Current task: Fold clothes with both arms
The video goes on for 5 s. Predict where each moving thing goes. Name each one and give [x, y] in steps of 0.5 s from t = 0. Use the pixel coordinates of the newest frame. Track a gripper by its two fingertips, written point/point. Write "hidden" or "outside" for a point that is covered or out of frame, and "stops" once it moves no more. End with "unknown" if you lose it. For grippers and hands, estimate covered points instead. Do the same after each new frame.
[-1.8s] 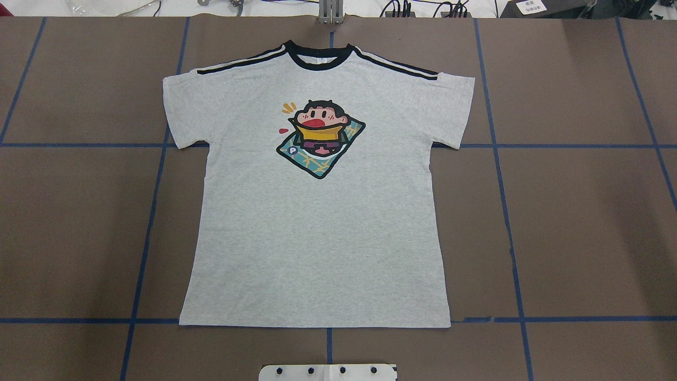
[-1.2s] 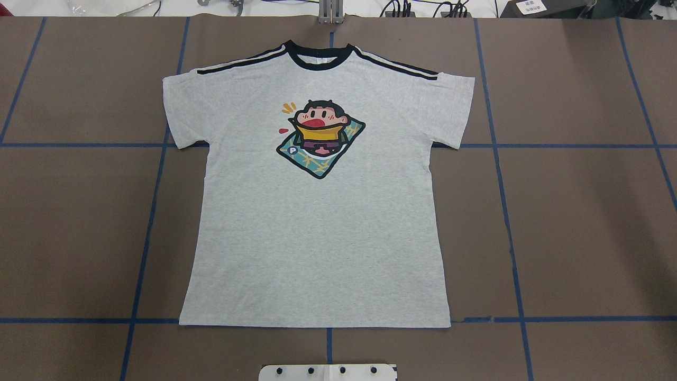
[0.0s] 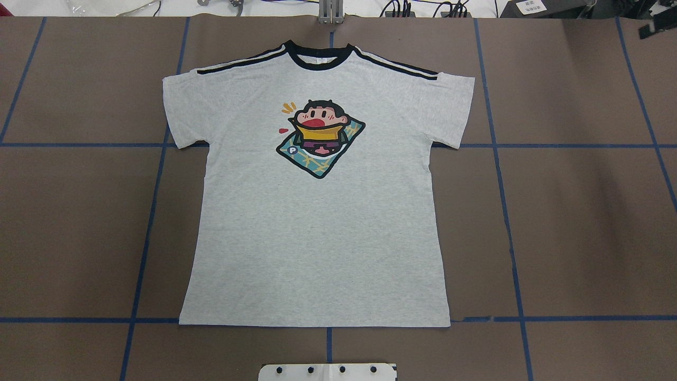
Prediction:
robot's right gripper: [580, 19]/[615, 20] [479, 36]/[509, 43] [451, 64]/[477, 69] [456, 73]/[479, 78] [457, 79]/[474, 82] [466, 83]/[467, 83] [466, 82]/[466, 82] [441, 70]/[442, 70] [418, 59]/[418, 59] [399, 61]/[400, 61] [381, 45]/[402, 46]

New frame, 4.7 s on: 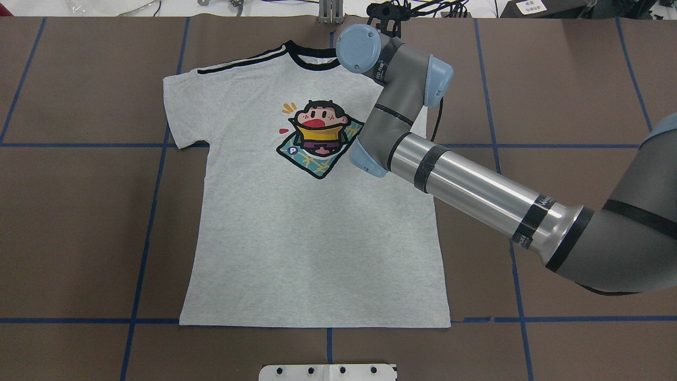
robot's left gripper: outside outside/[18, 39] [80, 47]/[111, 50] [139, 67]/[160, 65] [157, 86]/[176, 82] [159, 88]/[176, 85] [163, 85]/[174, 83] stops
robot's right gripper: [392, 61]/[399, 62] [381, 24]/[415, 25] [455, 15]/[498, 14] [495, 30]/[538, 27] [500, 35]/[543, 32] [501, 36]/[543, 33] stops

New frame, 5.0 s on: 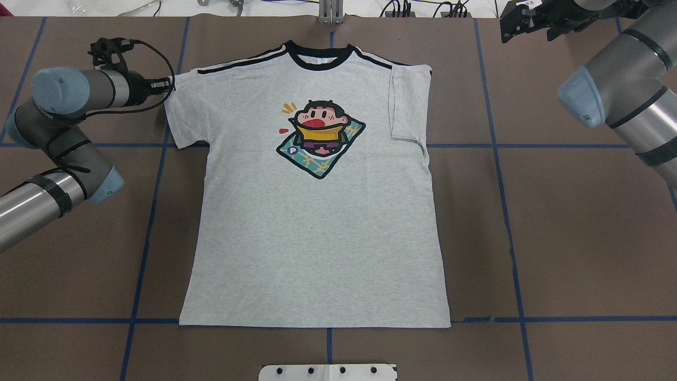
robot's left gripper: [165, 88]/[175, 87] [166, 87]/[172, 86] [172, 84]/[172, 84] [201, 67]/[201, 67] [261, 73]/[261, 73] [266, 78]/[279, 76] [240, 88]/[277, 87] [199, 136]/[238, 135] [193, 235]/[228, 230] [188, 305]/[215, 299] [181, 316]/[208, 311]
robot's right gripper: [504, 39]/[546, 37] [504, 39]/[546, 37] [504, 39]/[546, 37] [504, 39]/[546, 37] [505, 40]/[547, 38] [505, 41]/[546, 39] [481, 49]/[523, 55] [445, 153]/[487, 166] [429, 258]/[470, 273] [423, 281]/[464, 297] [422, 282]/[462, 298]

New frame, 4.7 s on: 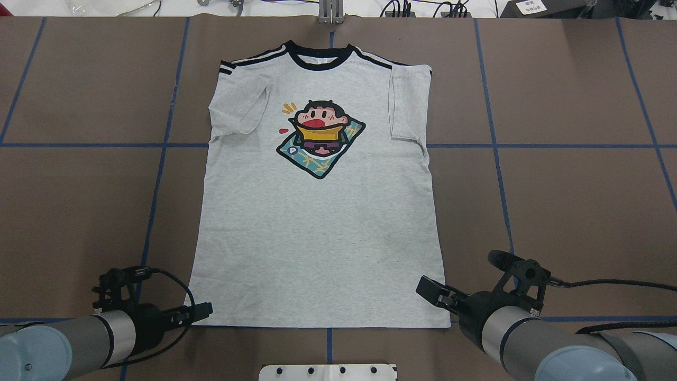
robot's left gripper: [183, 314]/[210, 308] [182, 317]/[208, 311] [183, 316]/[208, 311] [193, 315]/[203, 313] [200, 313]/[201, 313] [214, 308]/[215, 308] [218, 298]/[219, 297] [219, 293]/[220, 292] stops
robot's right gripper: [422, 281]/[463, 298] [421, 282]/[462, 299] [421, 281]/[462, 298] [421, 280]/[462, 297] [423, 281]/[463, 297] [438, 288]/[472, 307] [444, 308]/[468, 325] [442, 318]/[465, 334] [434, 322]/[457, 336] [435, 317]/[457, 330] [435, 316]/[450, 325]

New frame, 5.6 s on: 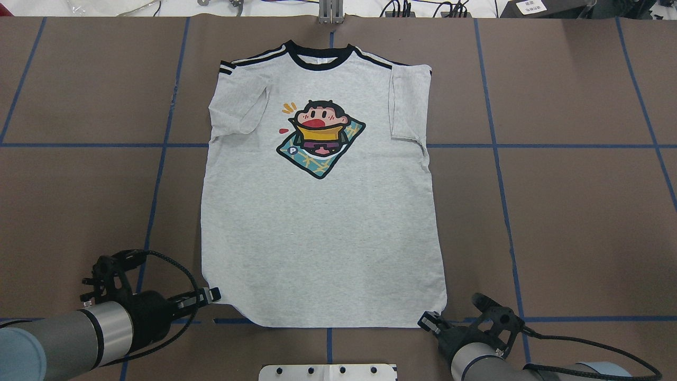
grey cartoon T-shirt: [322, 190] [323, 191] [328, 217] [329, 197] [329, 167] [326, 162] [321, 156] stops
robot's left gripper: [218, 292]/[219, 292] [202, 301]/[203, 301] [192, 295]/[194, 295] [228, 176]/[229, 176] [221, 106]/[222, 106] [230, 99]/[231, 99] [227, 99]/[228, 99] [224, 95]/[227, 95] [197, 81]/[229, 87] [180, 134]/[212, 140] [198, 185]/[227, 188]
robot's right gripper: [433, 316]/[434, 317] [457, 322]/[458, 323] [469, 305]/[471, 306] [445, 206]/[446, 207] [447, 132]/[448, 133] [430, 112]/[431, 113] [432, 103]/[433, 104] [429, 100]/[438, 103] [416, 90]/[450, 102] stops

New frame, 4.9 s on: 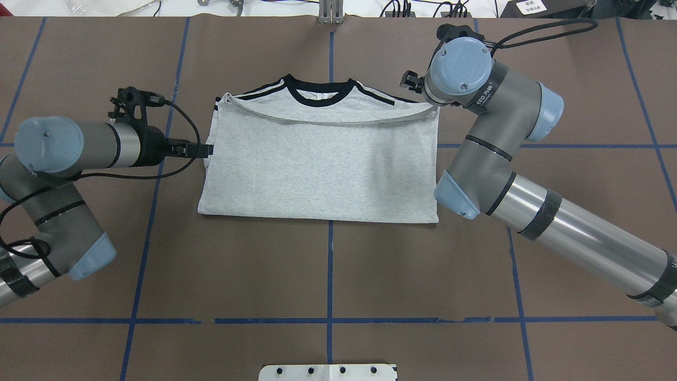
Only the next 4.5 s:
grey cartoon T-shirt: [320, 156] [320, 156] [320, 155] [316, 154] [313, 153] [309, 151] [246, 141] [238, 127] stops
robot's left gripper: [193, 175]/[223, 179] [200, 196]/[218, 198] [200, 201]/[213, 203] [202, 206]/[216, 208] [209, 208]/[210, 208] [166, 162]/[166, 162] [135, 71]/[136, 71] [147, 38]/[151, 40] [134, 32]/[162, 43] [131, 35]/[165, 48]
robot's right gripper: [413, 89]/[450, 101] [413, 88]/[449, 100] [413, 88]/[450, 100] [415, 89]/[451, 101] [416, 90]/[453, 102] [416, 90]/[453, 102] [411, 93]/[448, 106] [399, 95]/[436, 108] [344, 79]/[378, 96] [311, 91]/[342, 108]

